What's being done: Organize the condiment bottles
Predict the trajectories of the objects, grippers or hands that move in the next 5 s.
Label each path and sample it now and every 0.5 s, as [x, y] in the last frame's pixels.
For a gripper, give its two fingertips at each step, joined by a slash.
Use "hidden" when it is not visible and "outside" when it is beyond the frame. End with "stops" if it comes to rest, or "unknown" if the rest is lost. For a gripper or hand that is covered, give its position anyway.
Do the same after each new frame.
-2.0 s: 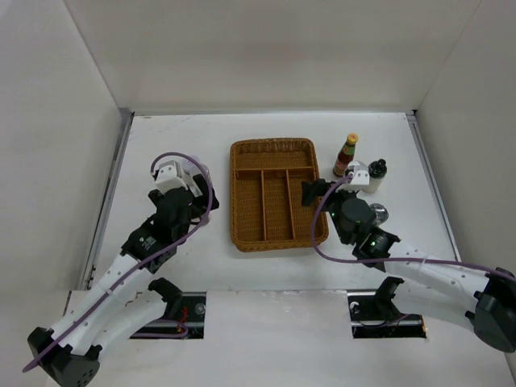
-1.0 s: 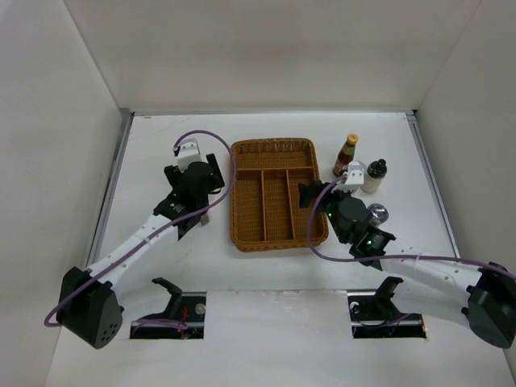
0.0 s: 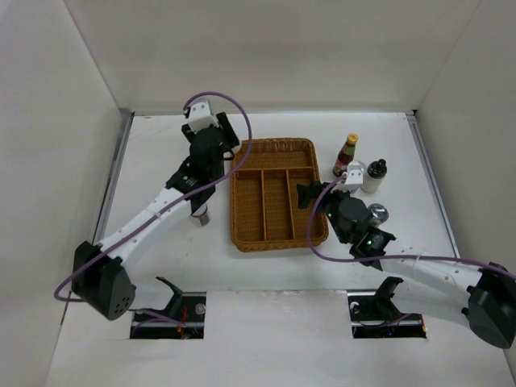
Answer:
silver-lidded white shaker: [228, 147] [250, 151] stops
silver-lidded blue-label shaker: [352, 178] [352, 178] [352, 178] [352, 178] [352, 178] [352, 178] [340, 172] [292, 140] [272, 151] stops
robot's left gripper: [210, 130]/[228, 125] [237, 145]/[253, 143] [234, 142]/[259, 139] [214, 143]/[239, 137] [253, 193]/[261, 193] [262, 196]/[280, 199] [253, 197]/[274, 198] [248, 195]/[269, 196] stops
robot's right gripper: [298, 184]/[322, 182] [300, 182]/[324, 180] [308, 179]/[330, 180] [326, 163]/[340, 165] [350, 160]/[376, 169] [344, 162]/[368, 169] [341, 161]/[361, 165] [281, 123]/[300, 123] [263, 142]/[281, 140] [280, 127]/[308, 126] [338, 132]/[365, 138]

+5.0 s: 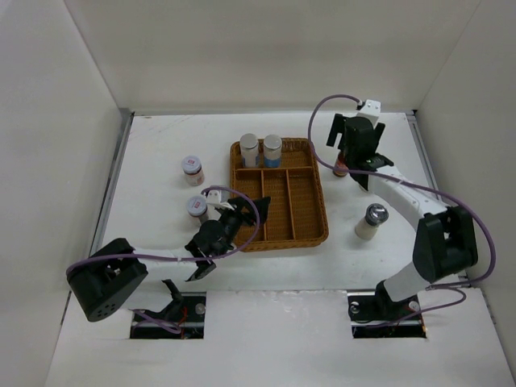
red sauce bottle with yellow cap: [345, 156] [344, 153] [331, 142] [297, 148] stops
robot's left gripper: [248, 195]/[269, 196] [247, 195]/[268, 197] [248, 196]/[269, 197] [248, 196]/[269, 197] [248, 196]/[269, 197] [253, 194]/[266, 195] [198, 185]/[223, 178] [183, 207]/[208, 199] [192, 203]/[211, 198] [234, 173]/[252, 172] [239, 172]/[262, 171]
robot's right gripper: [338, 132]/[365, 138] [347, 139]/[358, 141] [328, 117]/[340, 118] [293, 132]/[304, 131] [286, 135]/[304, 135] [300, 127]/[323, 129] [314, 182]/[332, 184] [307, 187]/[329, 187] [305, 189]/[328, 188] stops

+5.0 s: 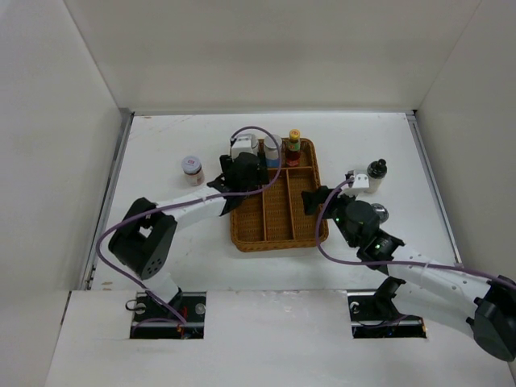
pale jar with white lid: [192, 170] hidden hidden hidden hidden hidden [246, 213] stops
salt grinder with shiny top: [371, 222] [371, 222] [371, 222] [371, 222] [371, 222] hidden [371, 222] [371, 222] [364, 218] [300, 186] [274, 180]
robot's left gripper: [239, 172]/[262, 171] [189, 165]/[213, 155] [183, 167]/[203, 159] [188, 179]/[206, 173] [234, 187]/[254, 187] [237, 205]/[256, 207] [234, 202]/[261, 204] [228, 198]/[257, 199] [219, 197]/[247, 196] [195, 198]/[220, 190] [196, 200]/[220, 191]
robot's right gripper: [303, 192]/[326, 191] [303, 191]/[326, 190] [301, 193]/[325, 191] [301, 192]/[325, 191] [301, 193]/[325, 191] [319, 184]/[324, 184] [349, 192]/[377, 202] [366, 201]/[393, 214] [369, 203]/[389, 212] [300, 161]/[322, 162] [267, 165]/[287, 164]

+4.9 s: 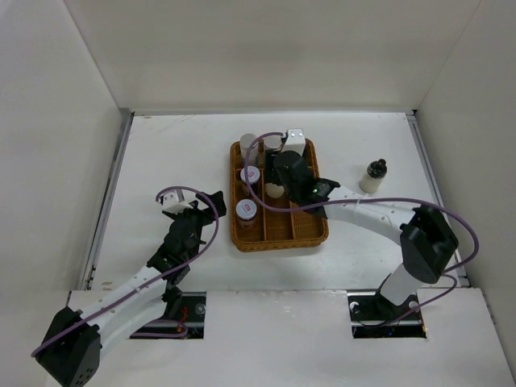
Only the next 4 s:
white bottle with black cap: [373, 177] [373, 177] [373, 177] [373, 177] [364, 177] [302, 186] [283, 207] [279, 212] [279, 212]
robot's right gripper: [268, 165]/[288, 164] [264, 163]/[289, 161] [363, 143]/[389, 156] [368, 162]/[392, 171] [360, 167]/[378, 173] [279, 189]/[298, 186] [264, 203]/[287, 196] [300, 165]/[328, 166] [364, 178]/[384, 194]

